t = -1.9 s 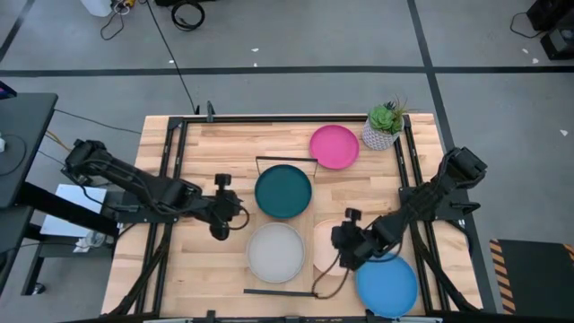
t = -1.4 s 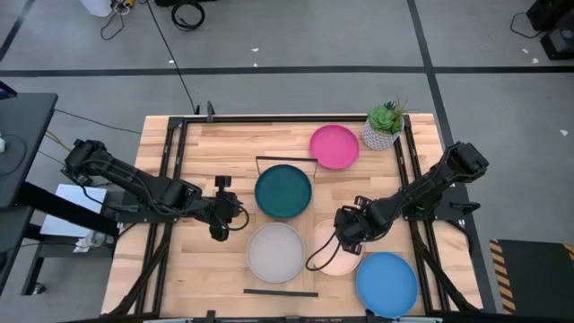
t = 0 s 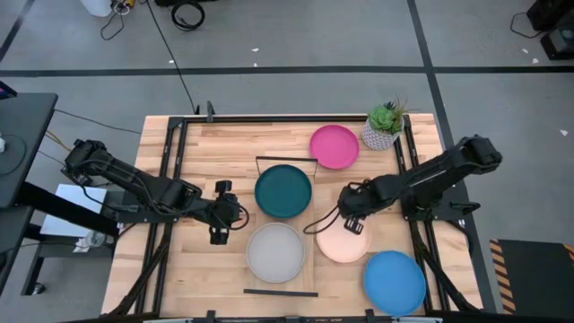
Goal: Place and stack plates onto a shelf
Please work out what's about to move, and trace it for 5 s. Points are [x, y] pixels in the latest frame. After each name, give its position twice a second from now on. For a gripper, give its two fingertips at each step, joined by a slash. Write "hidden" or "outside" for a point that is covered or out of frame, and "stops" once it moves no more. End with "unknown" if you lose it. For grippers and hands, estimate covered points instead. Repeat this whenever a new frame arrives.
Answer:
peach plate: [343, 236] [339, 229] [315, 235] [286, 242] [276, 249] stops
robot's right gripper: [354, 210]/[354, 210] [354, 202]/[354, 202] [329, 210]/[329, 209] [294, 212]/[294, 212] [284, 221]/[284, 220] [290, 226]/[291, 223] [317, 218]/[317, 215] [337, 197]/[337, 194] [352, 213]/[352, 211] [366, 252]/[366, 249] [377, 262]/[376, 255]

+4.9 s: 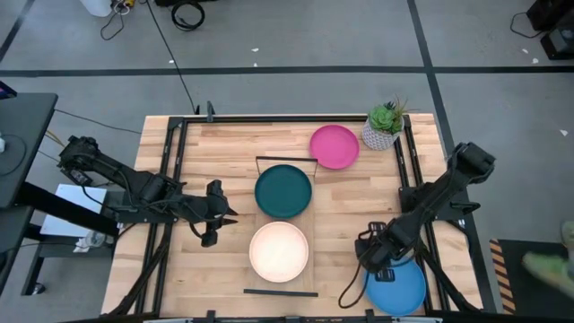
blue plate: [395, 283] [383, 285] [360, 264] [334, 230] [324, 224] [318, 221] [311, 216] [303, 210] [296, 201] [288, 189] [286, 187]
robot's left gripper: [238, 215]/[237, 222] [241, 216]/[240, 223] [269, 203]/[268, 210] [288, 203]/[284, 210] [296, 220]/[291, 222] [298, 226]/[294, 227] [297, 227]/[294, 228] [290, 222]/[288, 224] [276, 215]/[274, 217] [273, 203]/[272, 205] [275, 201]/[272, 208]
robot's right gripper: [375, 262]/[374, 255] [378, 261]/[378, 260] [366, 231]/[366, 231] [348, 208]/[348, 208] [340, 207]/[340, 207] [335, 204]/[335, 203] [328, 203]/[329, 202] [318, 189]/[319, 186] [324, 180]/[325, 176] [330, 190]/[332, 184] [336, 205]/[338, 199]

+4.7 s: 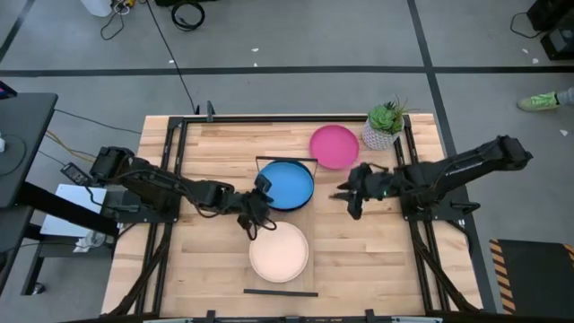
magenta plate: [335, 146] [335, 146] [335, 146] [335, 146] [335, 146] [336, 151] [339, 163] [342, 175] [344, 182] [345, 184] [348, 197]
robot's left gripper: [273, 201]/[272, 203] [281, 210]/[277, 219] [285, 178]/[285, 187] [280, 195]/[279, 204] [284, 201]/[283, 210] [279, 192]/[278, 201] [287, 196]/[286, 205] [277, 203]/[275, 211] [283, 215]/[280, 223] [280, 208]/[277, 217] [274, 221]/[270, 229]
robot's right gripper: [335, 195]/[337, 189] [340, 208]/[342, 203] [339, 211]/[342, 205] [337, 203]/[339, 197] [338, 178]/[341, 173] [342, 161]/[346, 157] [338, 162]/[342, 158] [343, 190]/[346, 186] [347, 207]/[348, 201] [349, 206]/[349, 200] [346, 221]/[346, 220]

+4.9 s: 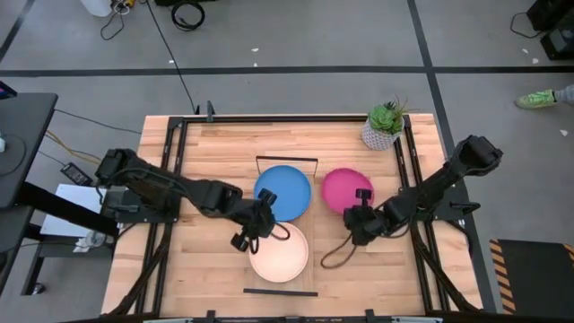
magenta plate: [348, 191] [342, 209] [326, 209] [301, 201] [283, 193] stops
robot's left gripper: [272, 223]/[267, 231] [289, 223]/[282, 234] [280, 214]/[276, 226] [260, 204]/[258, 215] [244, 201]/[243, 211] [241, 192]/[243, 202] [241, 185]/[243, 194] [240, 185]/[241, 195] [231, 184]/[233, 194] [225, 180]/[227, 190] [222, 190]/[223, 195]
robot's right gripper: [347, 215]/[347, 215] [346, 238]/[346, 238] [336, 241]/[336, 241] [308, 227]/[308, 227] [293, 218]/[293, 217] [294, 217]/[292, 212] [303, 218]/[301, 210] [329, 208]/[329, 200] [348, 188]/[349, 182] [362, 177]/[363, 172] [360, 180]/[360, 176]

